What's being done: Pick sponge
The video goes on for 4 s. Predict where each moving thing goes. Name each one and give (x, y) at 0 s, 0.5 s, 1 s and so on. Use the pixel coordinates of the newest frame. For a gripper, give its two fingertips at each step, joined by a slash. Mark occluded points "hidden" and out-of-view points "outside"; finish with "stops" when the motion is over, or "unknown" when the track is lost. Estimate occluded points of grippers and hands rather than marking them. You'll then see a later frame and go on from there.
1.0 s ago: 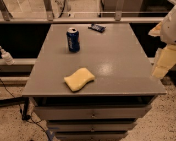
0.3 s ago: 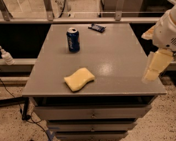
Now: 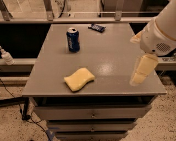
yellow sponge: (79, 79) (79, 79) (79, 79) (79, 79) (79, 79) (79, 79) (78, 74) (80, 72) (85, 63)
robot gripper: (133, 84)/(130, 41) (116, 87)/(115, 46) (100, 87)/(101, 50) (93, 87)/(95, 52) (87, 88)/(90, 54) (85, 87)/(88, 58) (83, 81)/(84, 65) (85, 77)/(86, 63) (91, 68)/(92, 55)

